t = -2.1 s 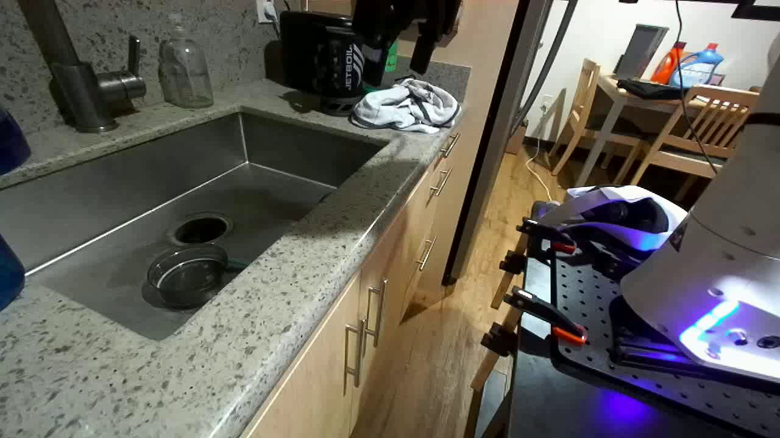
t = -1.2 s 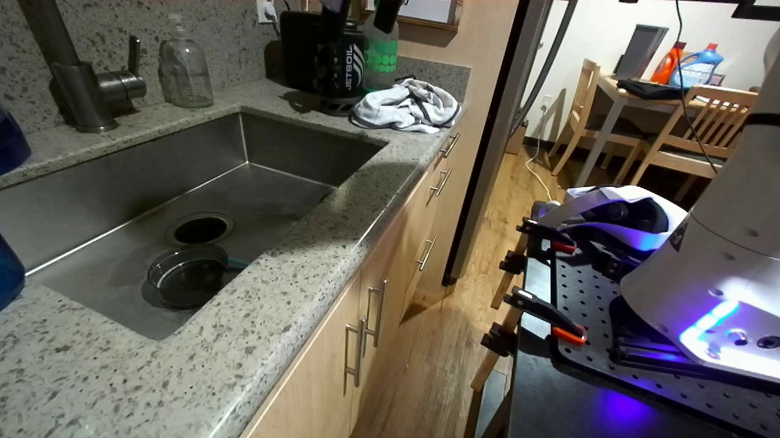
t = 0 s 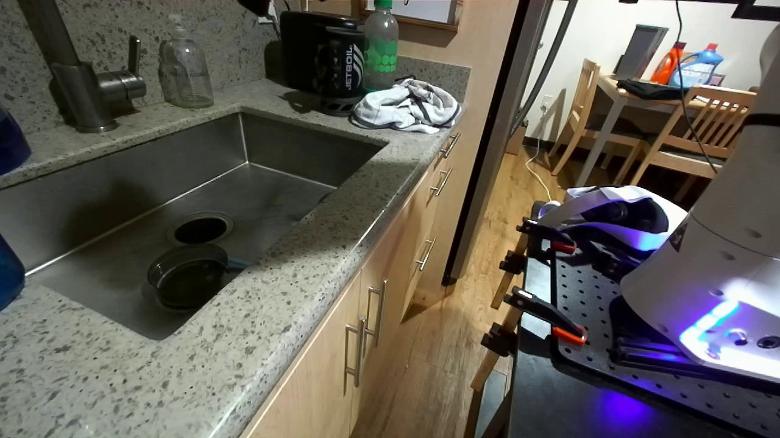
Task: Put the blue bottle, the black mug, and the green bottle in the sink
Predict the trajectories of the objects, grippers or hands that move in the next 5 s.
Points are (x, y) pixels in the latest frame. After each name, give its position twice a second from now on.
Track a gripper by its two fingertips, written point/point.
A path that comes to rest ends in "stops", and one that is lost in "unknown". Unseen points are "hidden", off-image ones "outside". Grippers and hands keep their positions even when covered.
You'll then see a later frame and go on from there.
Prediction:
gripper: outside/(254, 4) outside outside outside outside outside outside outside outside outside outside

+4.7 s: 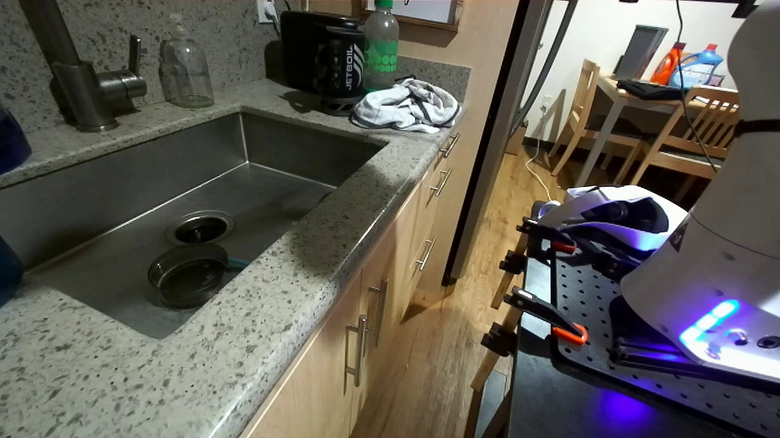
blue REI water bottle: (7, 268) (7, 268) (7, 268) (8, 266) (14, 241) (20, 188) (46, 155) (81, 135) (116, 116) (113, 115) (96, 120)
gripper: outside outside outside outside outside outside outside outside outside outside (86, 1)/(9, 13)

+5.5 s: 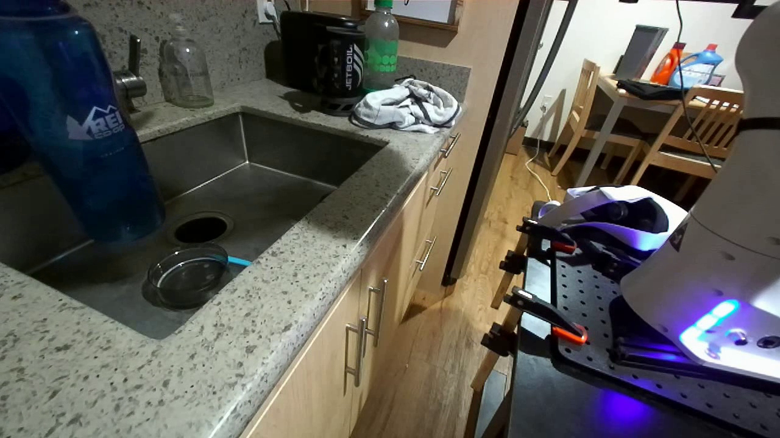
blue REI water bottle: (78, 125) (56, 141) (57, 161) (63, 188) (57, 174) (56, 186) (55, 197) (62, 204) (69, 206) stops
gripper: outside outside outside (13, 56)/outside (9, 45)/outside (6, 68)/outside (18, 72)/outside (37, 96)/outside (50, 92)/outside (41, 55)/outside (122, 1)/(30, 38)

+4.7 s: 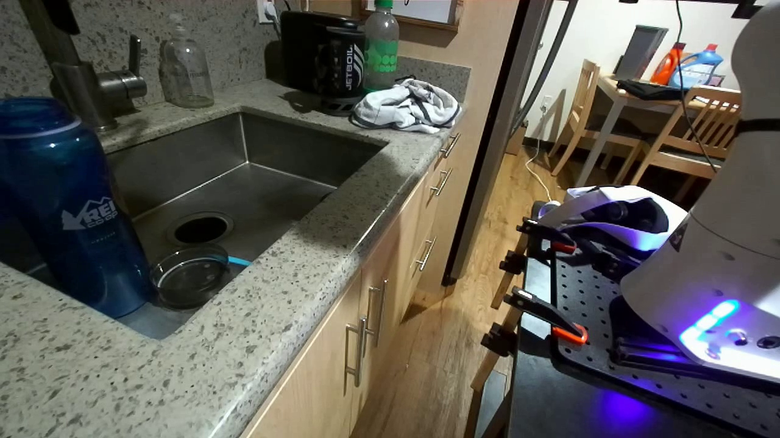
gripper: (60, 28)/outside (199, 4)/(124, 43) (312, 61)/(256, 92) (345, 81)/(290, 103) (361, 73)/(304, 80) (356, 63)/(297, 66) (345, 58)/(286, 56) (360, 50)/(306, 43) (373, 38)/(327, 25) (386, 29)/(346, 15) (380, 34)/(346, 19)

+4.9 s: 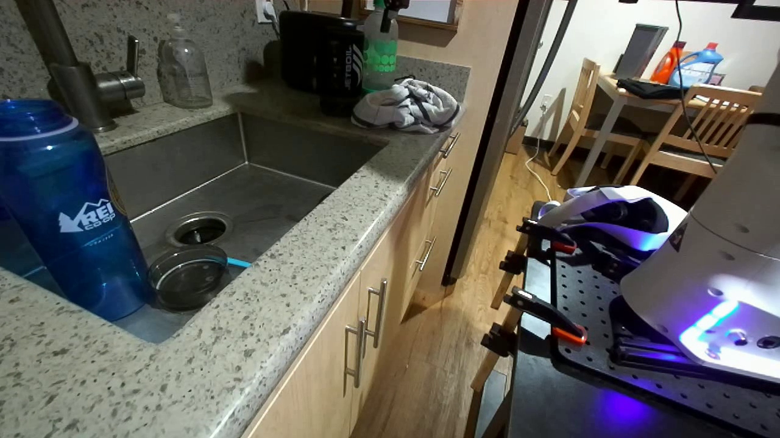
black Jetboil mug: (340, 71) (340, 71) (340, 71) (338, 70) (329, 64) (304, 56) (255, 61) (259, 91) (262, 120) (261, 141) (244, 126)
gripper: (383, 32)/(347, 17) (377, 41)/(346, 26) (375, 56)/(348, 43) (358, 61)/(348, 56) (347, 50)/(345, 49) (326, 46)/(324, 45) (279, 48)/(276, 47) (287, 85)/(284, 84) (289, 114)/(286, 113) (282, 126)/(279, 126) (264, 102)/(262, 102)

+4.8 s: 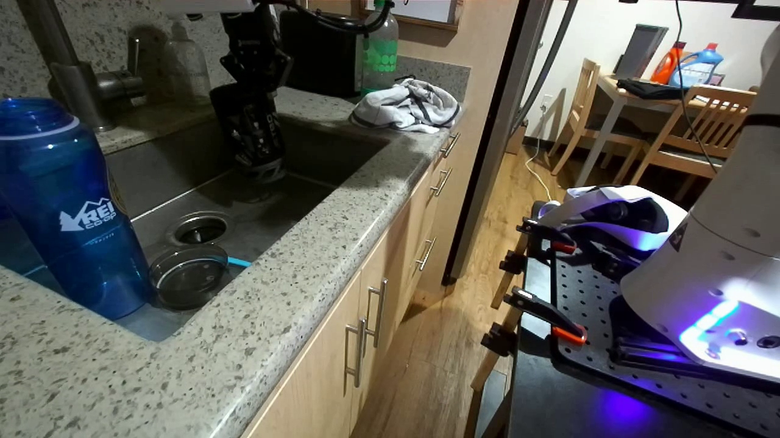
black Jetboil mug: (249, 131) (239, 120) (236, 131) (234, 141) (232, 146) stops
gripper: (270, 112)/(268, 112) (261, 99)/(258, 99) (260, 110)/(257, 110) (253, 125)/(251, 125) (251, 125)/(249, 125) (250, 133)/(248, 133) (251, 135)/(248, 135) (252, 134)/(250, 134) (261, 133)/(240, 130) (267, 109)/(230, 103) (307, 67)/(274, 62)

